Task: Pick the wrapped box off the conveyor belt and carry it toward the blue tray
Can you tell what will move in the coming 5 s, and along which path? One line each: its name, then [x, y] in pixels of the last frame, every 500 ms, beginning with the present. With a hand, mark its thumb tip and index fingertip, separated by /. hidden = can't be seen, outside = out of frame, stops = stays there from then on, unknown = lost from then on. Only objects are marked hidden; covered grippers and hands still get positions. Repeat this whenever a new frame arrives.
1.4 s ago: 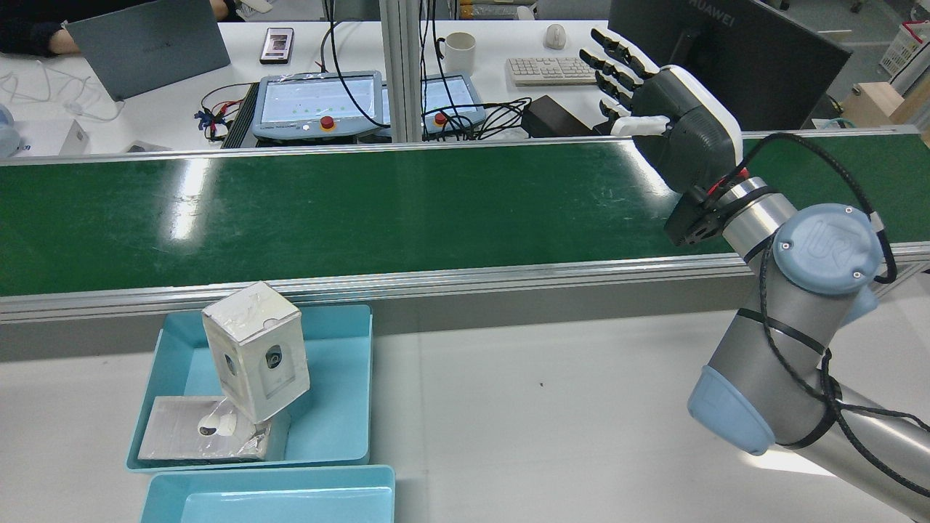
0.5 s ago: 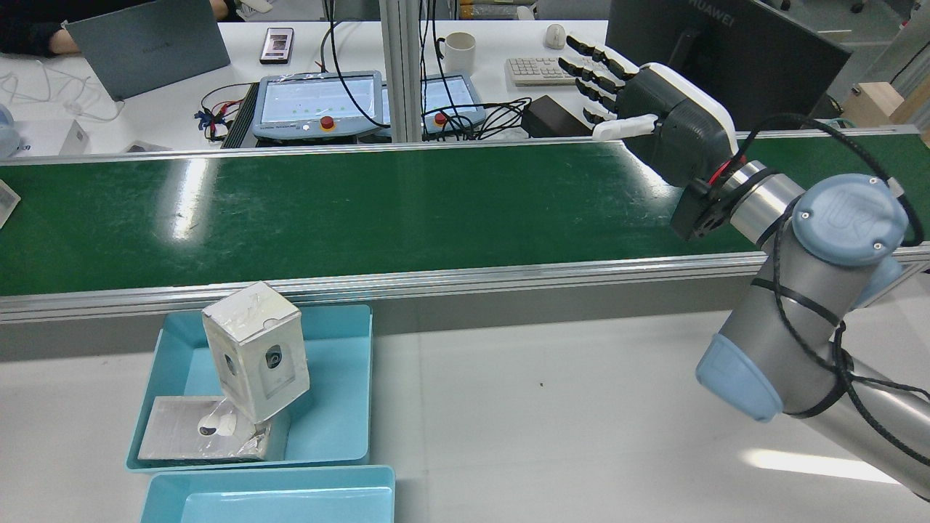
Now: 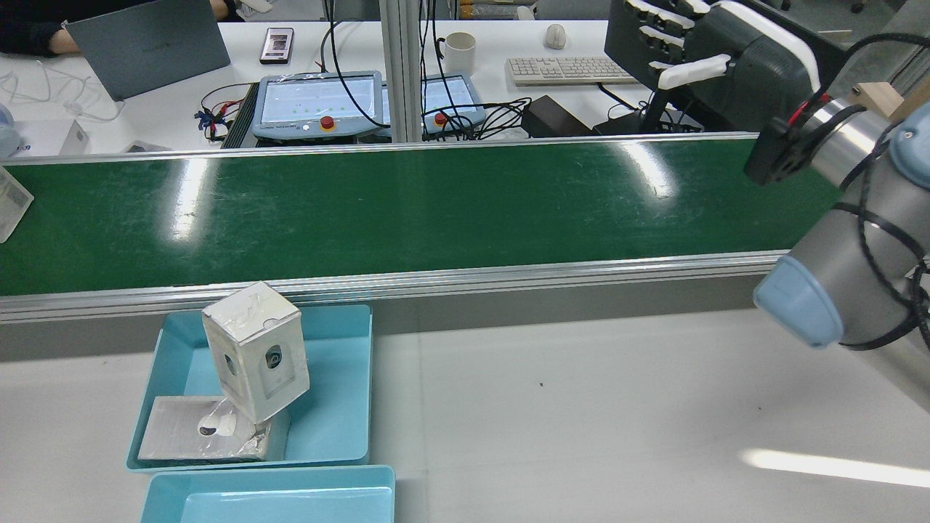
plastic-wrapped white box: [9, 200] [16, 192] [23, 184] [35, 178] [49, 175] [64, 172] [95, 169] [118, 169] [142, 168] [164, 167] [186, 165]
five-fingered robot hand: [660, 83]/[634, 0] [663, 86]/[654, 0] [667, 90]/[675, 0] [670, 93]/[684, 0] [672, 97]/[685, 0] [674, 100]/[686, 0] [677, 79]/[686, 0] [677, 78]/[686, 0] [674, 82]/[682, 0] [668, 85]/[675, 1] [661, 89]/[666, 5]

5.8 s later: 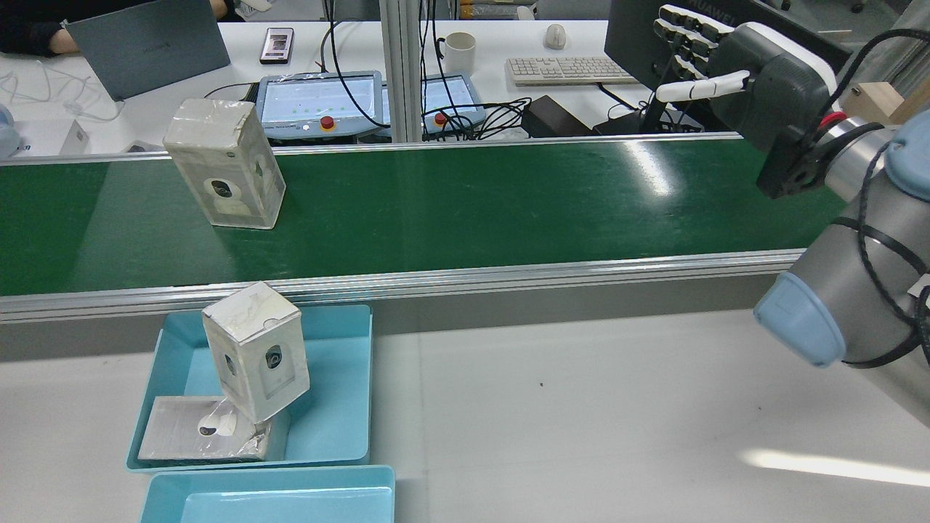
plastic-wrapped white box: [225, 164] [248, 163] [268, 162] [293, 161] [319, 160] [337, 159] [365, 158] [385, 156] [407, 155] [429, 155] [450, 154]
five-fingered robot hand: [657, 93]/[660, 10] [657, 96]/[657, 13] [656, 97]/[655, 15] [650, 99]/[651, 17] [630, 106]/[636, 24] [579, 128]/[597, 34] [525, 156]/[551, 44] [516, 165]/[543, 56] [506, 173]/[532, 68] [498, 180]/[523, 78] [494, 192]/[516, 89]

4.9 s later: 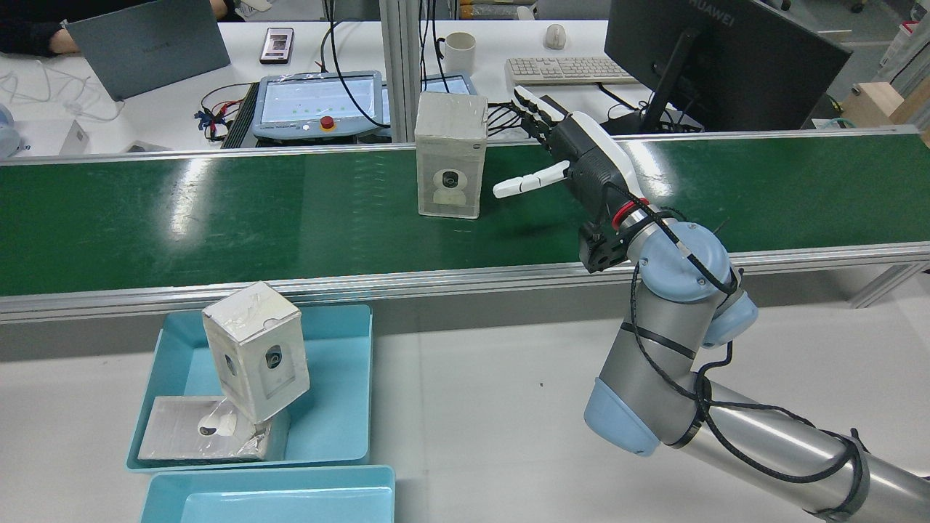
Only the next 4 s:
plastic-wrapped white box: [450, 154] [476, 153] [492, 152] [504, 151] [505, 174] [504, 177] [490, 168] [432, 222] [370, 424]
five-fingered robot hand: [494, 192]/[516, 89] [493, 195]/[512, 94] [491, 190]/[513, 98] [488, 183]/[515, 101] [494, 165]/[509, 108] [491, 148]/[504, 97] [482, 135]/[496, 83] [425, 191]/[440, 126] [344, 303]/[363, 231]

